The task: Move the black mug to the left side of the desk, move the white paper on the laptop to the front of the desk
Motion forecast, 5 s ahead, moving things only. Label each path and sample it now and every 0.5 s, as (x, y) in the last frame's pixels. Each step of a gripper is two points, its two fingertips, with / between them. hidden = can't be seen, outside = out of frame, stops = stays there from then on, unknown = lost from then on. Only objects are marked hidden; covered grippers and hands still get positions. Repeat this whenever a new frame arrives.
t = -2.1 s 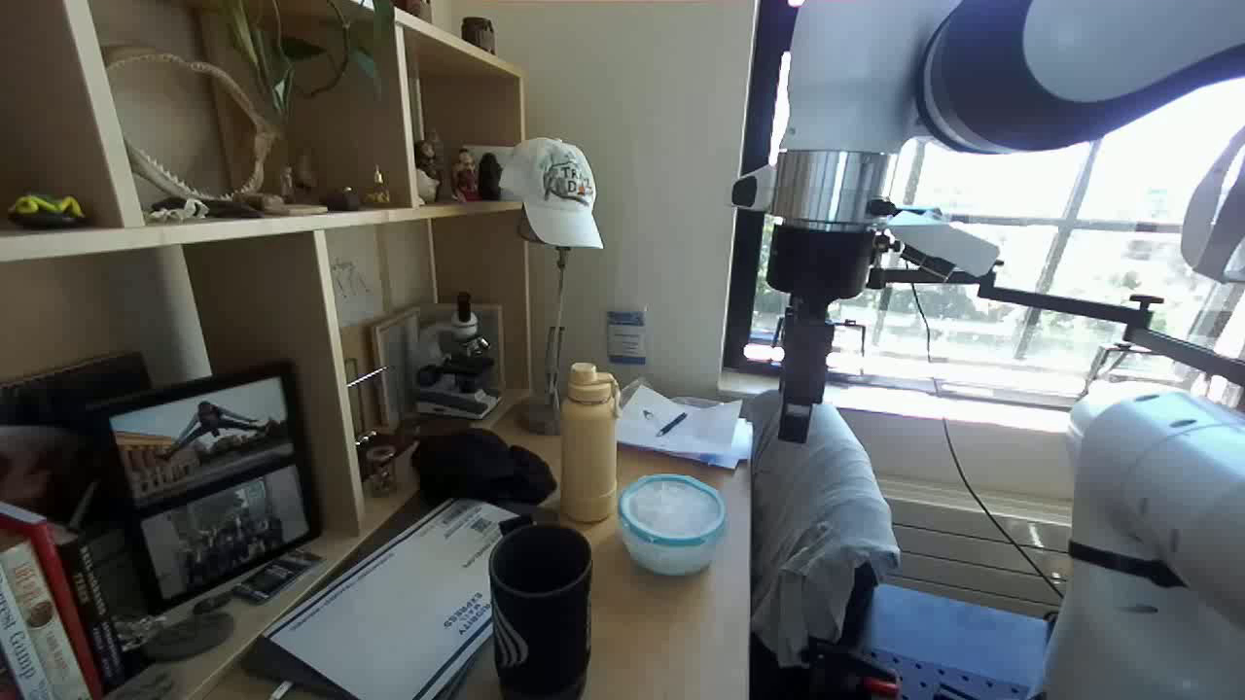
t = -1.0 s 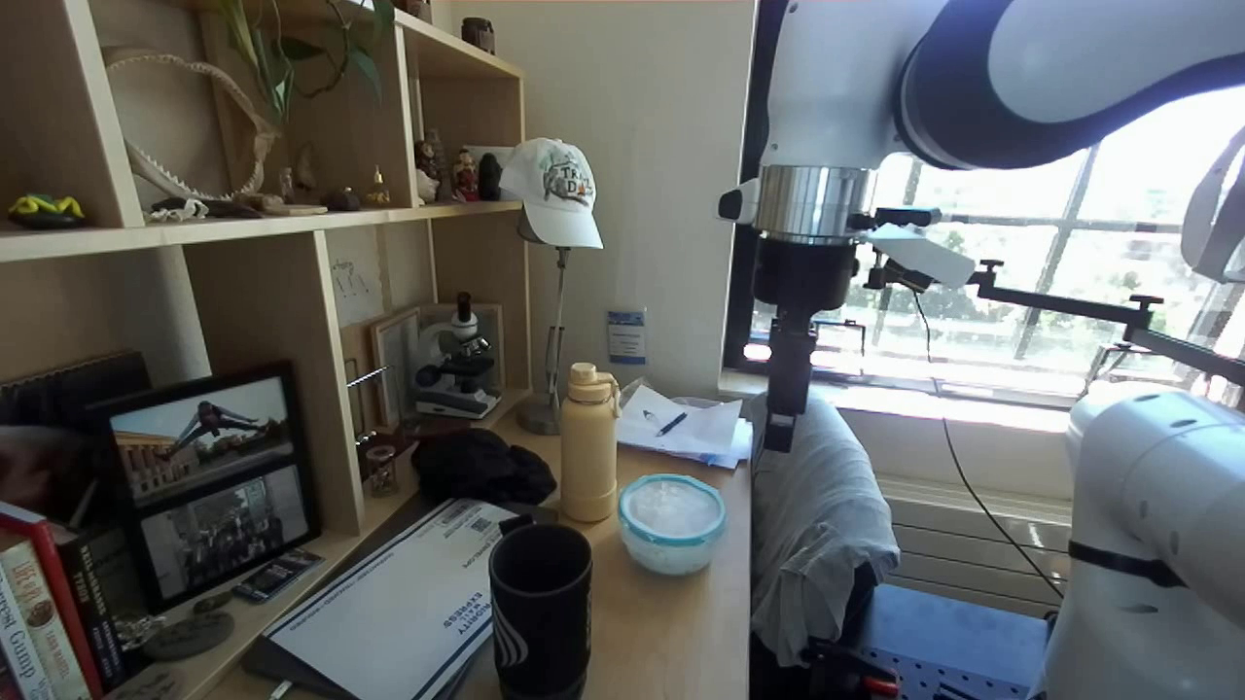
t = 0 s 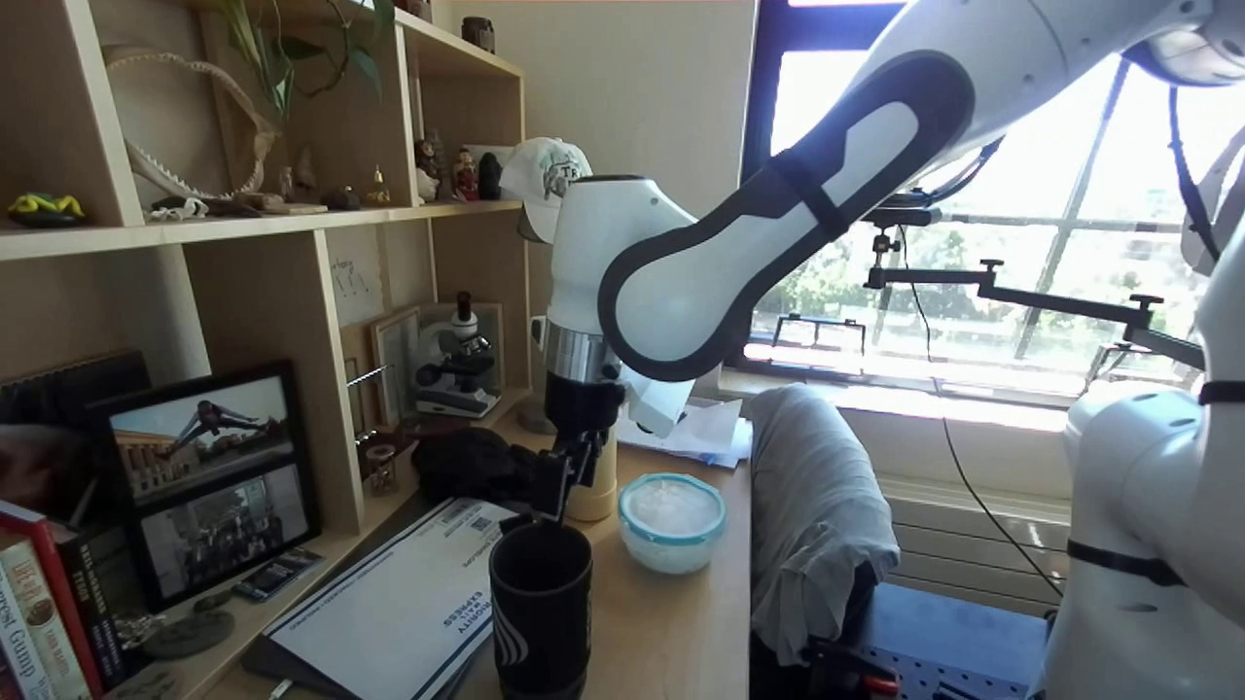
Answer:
black mug: (541, 620) (536, 620) (531, 620) (497, 613) (407, 582) (308, 608) (249, 656) (241, 672) stops
gripper: (581, 484)/(552, 531) (574, 532)/(544, 581) (554, 556)/(540, 576) (525, 559)/(523, 562) (437, 515)/(434, 518) (348, 533)/(345, 536) (290, 619)/(286, 624) (296, 625)/(280, 643) (309, 568)/(250, 624) (347, 492)/(275, 545) (462, 471)/(394, 502)

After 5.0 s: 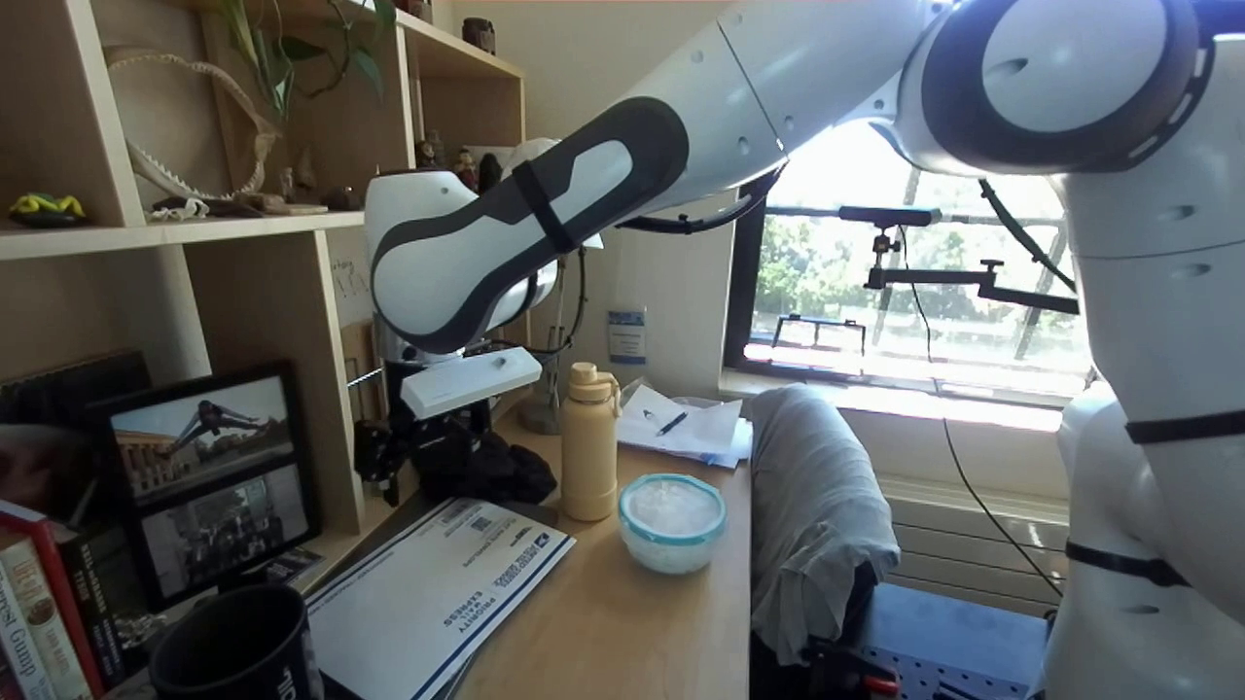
gripper: (462, 471)/(394, 502) (547, 534)/(484, 543) (585, 561)/(524, 562) (582, 561)/(521, 562) (554, 569)/(491, 556) (539, 575)/(482, 544) (537, 546)/(491, 505) (555, 571)/(513, 527) (566, 561)/(527, 517) (559, 559)/(523, 517) (560, 565)/(530, 530)

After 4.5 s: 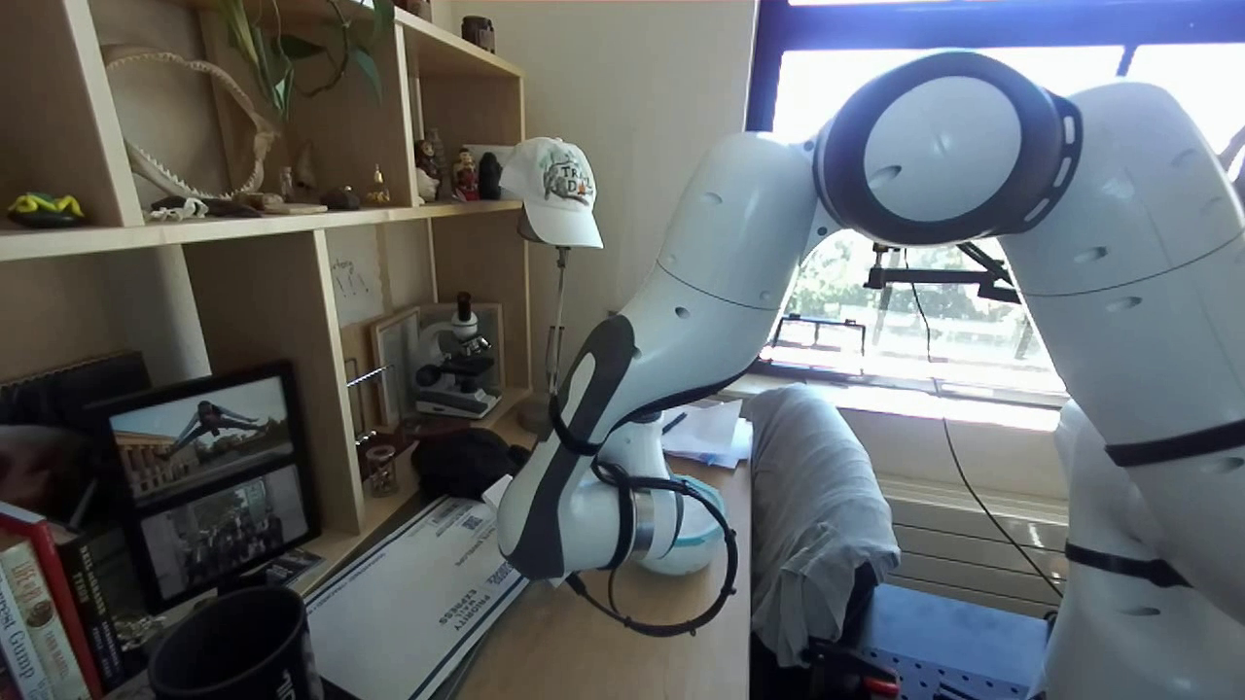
white paper envelope: (416, 595) (414, 594) (412, 593) (412, 592) (440, 588) (469, 579) (482, 592) (514, 612) (534, 625) (558, 632) (576, 635)
gripper: (560, 561)/(523, 518) (559, 563)/(531, 530) (546, 547)/(540, 538) (542, 542)/(540, 539) (560, 532)/(558, 529) (593, 509)/(589, 507) (587, 498)/(584, 495) (626, 521)/(623, 518) (639, 532)/(635, 530) (664, 554)/(660, 552) (683, 572)/(679, 570)

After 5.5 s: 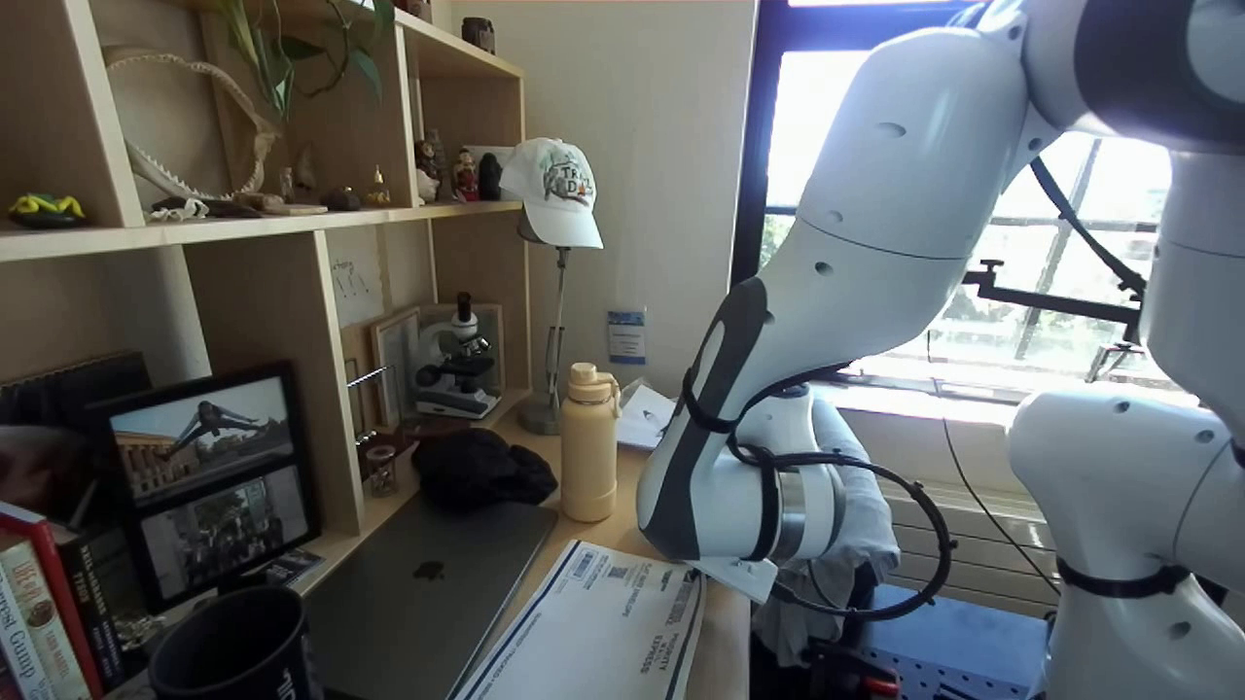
white paper envelope: (589, 636) (606, 621) (611, 618) stops
gripper: (704, 574)/(700, 572) (725, 564)/(721, 562) (738, 558)/(726, 551) (745, 565)/(702, 540) (719, 540)/(663, 514) (650, 503)/(592, 480) (618, 493)/(560, 481) (591, 463)/(532, 463) (577, 419)/(513, 421) (600, 404)/(534, 410) unknown

